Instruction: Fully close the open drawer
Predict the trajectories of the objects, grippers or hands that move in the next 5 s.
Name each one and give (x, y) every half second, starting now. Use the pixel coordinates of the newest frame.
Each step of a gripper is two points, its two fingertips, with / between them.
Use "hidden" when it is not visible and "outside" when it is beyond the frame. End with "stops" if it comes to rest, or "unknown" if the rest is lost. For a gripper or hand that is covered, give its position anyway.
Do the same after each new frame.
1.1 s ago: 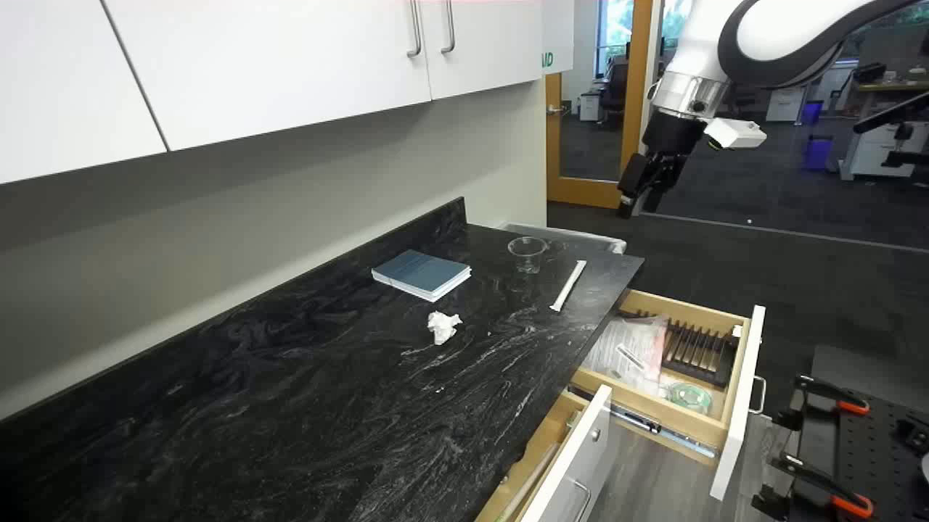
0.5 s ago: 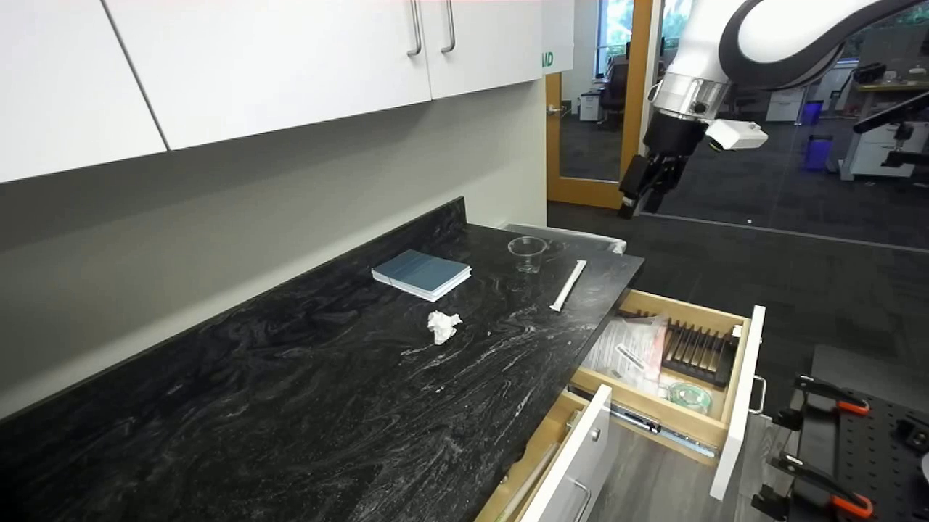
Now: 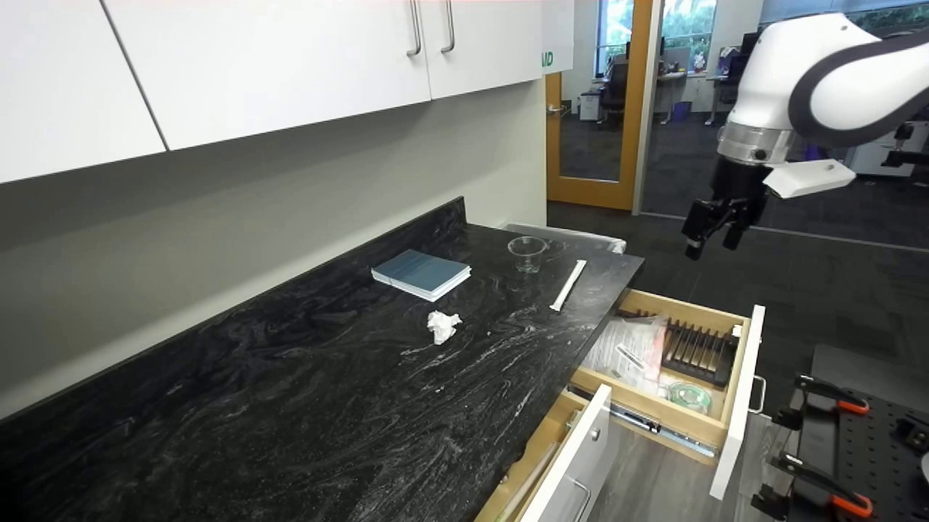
wooden drawer with white front: (674, 377) (674, 377) (674, 377) (674, 377) (674, 377) (674, 377) (674, 377) (674, 377) (667, 374) (653, 369) (636, 363)
gripper: (726, 248)/(692, 257) (763, 244)/(722, 251) (782, 254)/(733, 256) (799, 298)/(743, 298) (784, 313)/(753, 310) (771, 313)/(762, 312) (778, 323)/(777, 323) (799, 352)/(798, 352) (770, 352)/(769, 351) (743, 342)/(742, 342) (721, 333)/(720, 332)

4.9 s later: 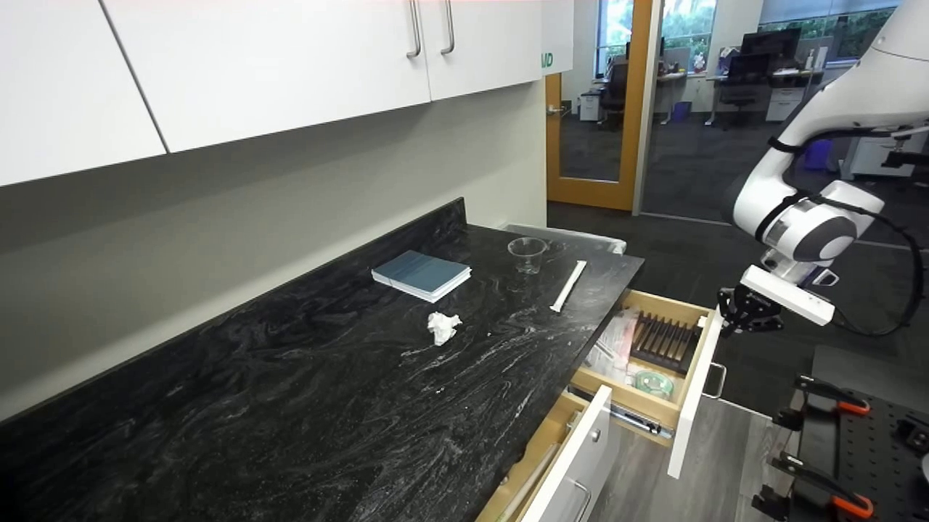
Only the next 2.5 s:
wooden drawer with white front: (642, 365) (620, 357) (595, 347) (586, 344) stops
gripper: (727, 336)/(727, 336) (700, 328)/(699, 328) (664, 321)/(663, 321) (670, 338)/(670, 338) (729, 355)/(728, 355) (727, 361)/(727, 361)

